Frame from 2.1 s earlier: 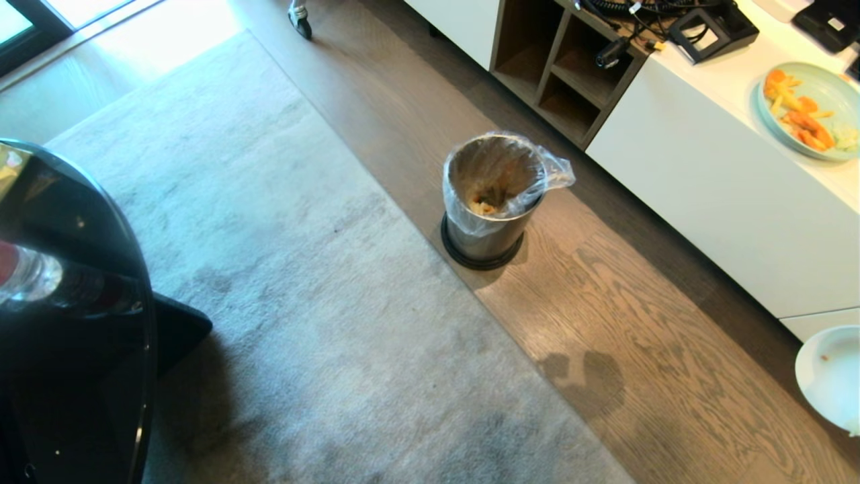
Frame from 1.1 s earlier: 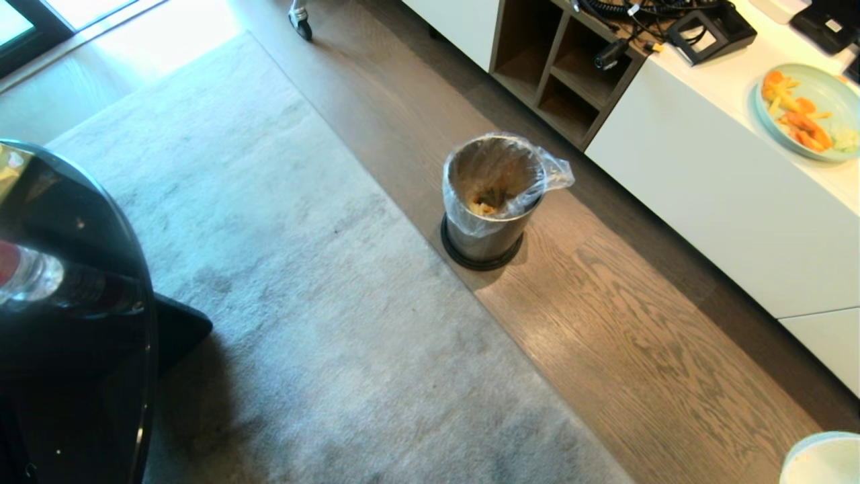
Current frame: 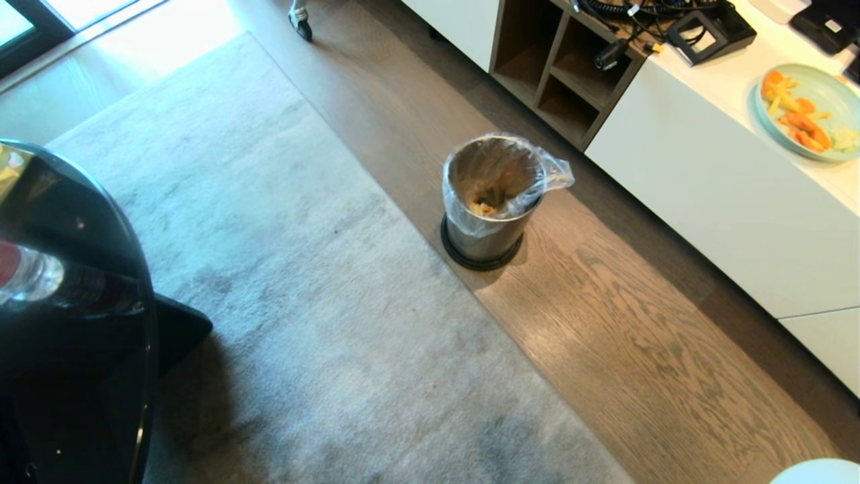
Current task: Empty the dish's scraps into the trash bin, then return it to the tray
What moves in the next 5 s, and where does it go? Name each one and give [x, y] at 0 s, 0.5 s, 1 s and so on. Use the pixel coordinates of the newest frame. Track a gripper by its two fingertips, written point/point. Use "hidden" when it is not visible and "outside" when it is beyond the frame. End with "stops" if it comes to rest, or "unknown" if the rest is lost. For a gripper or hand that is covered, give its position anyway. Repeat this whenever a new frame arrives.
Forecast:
white bowl: [820, 479] [820, 479] [820, 479] [820, 479] [820, 479] [820, 479] [840, 475] [848, 328] [759, 161] [633, 100] [554, 73]
robot's right gripper: outside outside outside outside outside outside outside outside [804, 134]/[808, 132] [675, 30]/[678, 27] [561, 55]/[563, 52]

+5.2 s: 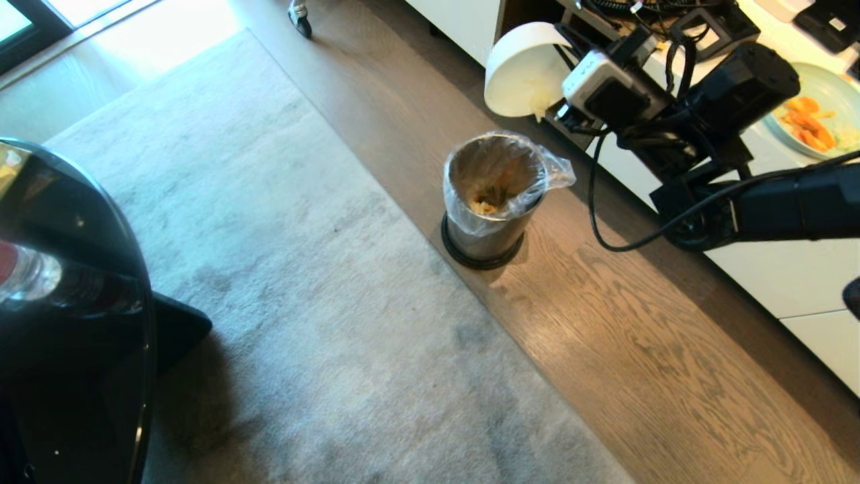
white bowl: [532, 70] [517, 49] [536, 30] [537, 14] [534, 13] [540, 10] [546, 14] [544, 32] [528, 76] [525, 82] [544, 25]
robot's right gripper: [555, 31]/[557, 28] [544, 9]/[547, 6] outside outside outside outside outside outside [539, 85]/[541, 83] [555, 38]/[558, 35] outside

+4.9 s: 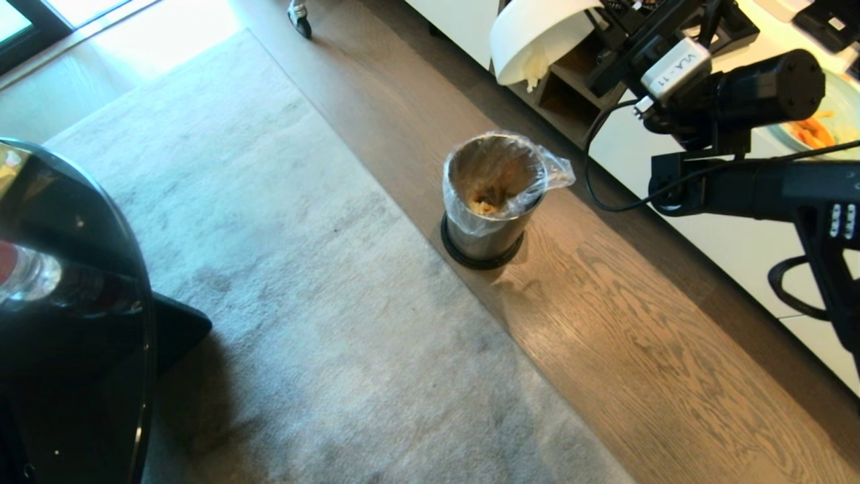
white bowl: [543, 32] [545, 6] hidden hidden hidden [570, 1] [599, 30] [697, 153] [807, 331] [825, 422] [826, 472]
robot's right gripper: outside outside outside outside outside outside outside [715, 122]/[718, 120] outside outside outside

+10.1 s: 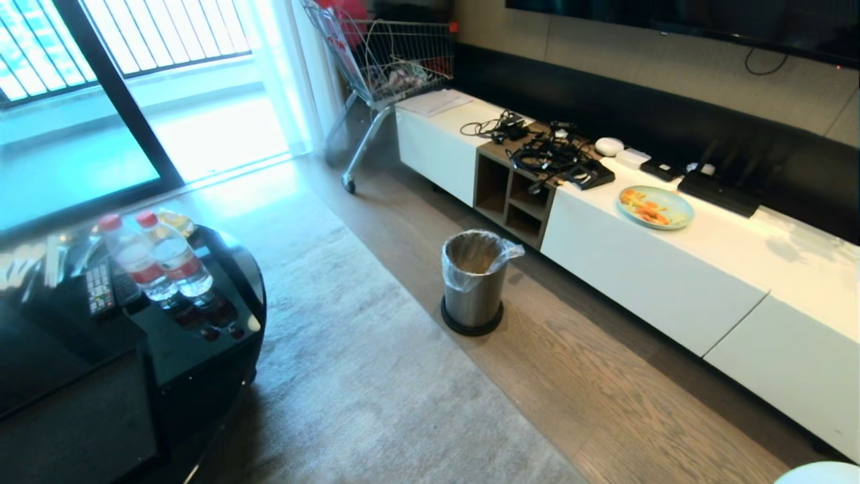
white bowl: [820, 479] [820, 479] [820, 479] [820, 479] [820, 479] [820, 479] [820, 479] [820, 479] [820, 479] [823, 480] [837, 427]

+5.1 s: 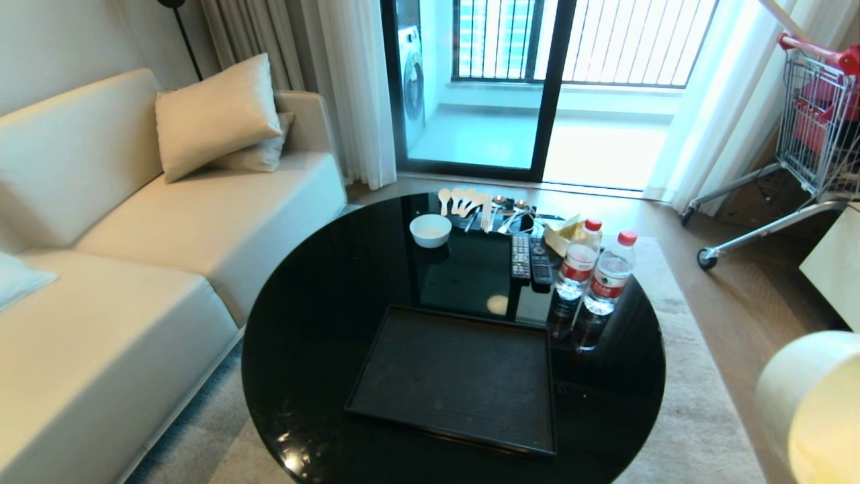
white bowl: [838, 419] [687, 327] [575, 312] [532, 339] [511, 346] [491, 352] [482, 355] stops
robot's right gripper: outside [696, 292]/[698, 291] [588, 304]/[590, 304] [556, 352]/[558, 353] [523, 363]/[525, 364] [512, 362]/[514, 362] [509, 362]/[513, 363] [498, 344]/[530, 358] [505, 292]/[553, 307] [600, 272]/[656, 274] [786, 328]/[788, 328]

